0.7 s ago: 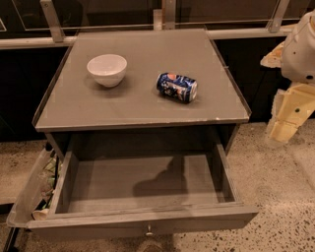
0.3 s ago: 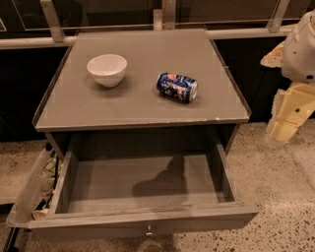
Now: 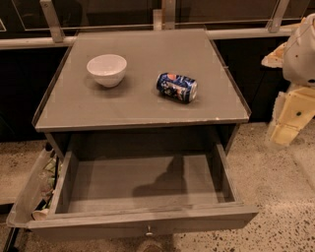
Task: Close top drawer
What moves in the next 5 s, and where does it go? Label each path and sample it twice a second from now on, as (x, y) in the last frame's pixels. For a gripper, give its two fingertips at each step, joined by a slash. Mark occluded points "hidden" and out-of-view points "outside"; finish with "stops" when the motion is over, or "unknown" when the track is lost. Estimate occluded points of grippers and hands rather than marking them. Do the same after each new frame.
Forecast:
robot gripper with yellow fingers: (262, 62)/(273, 145) (259, 80)/(269, 170) (252, 113)/(258, 182) (248, 152)/(249, 183) (248, 165)/(248, 180) (242, 174)/(242, 188) (218, 204)/(219, 216) (196, 228)/(198, 239) (184, 234)/(187, 245) (188, 225)/(189, 234) (191, 221)/(191, 228)

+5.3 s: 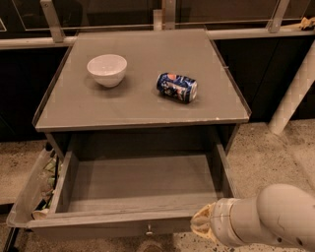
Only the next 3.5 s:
gray wooden top drawer: (144, 183) (144, 180) (144, 170) (144, 158) (144, 153) (144, 148) (144, 145) (144, 145)
robot gripper with yellow fingers: (191, 221)/(191, 228) (191, 218)/(192, 240) (191, 204)/(190, 236) (192, 190)/(190, 214) (196, 182)/(195, 190) (199, 174)/(198, 179) (200, 171)/(199, 177) (200, 166)/(197, 186)

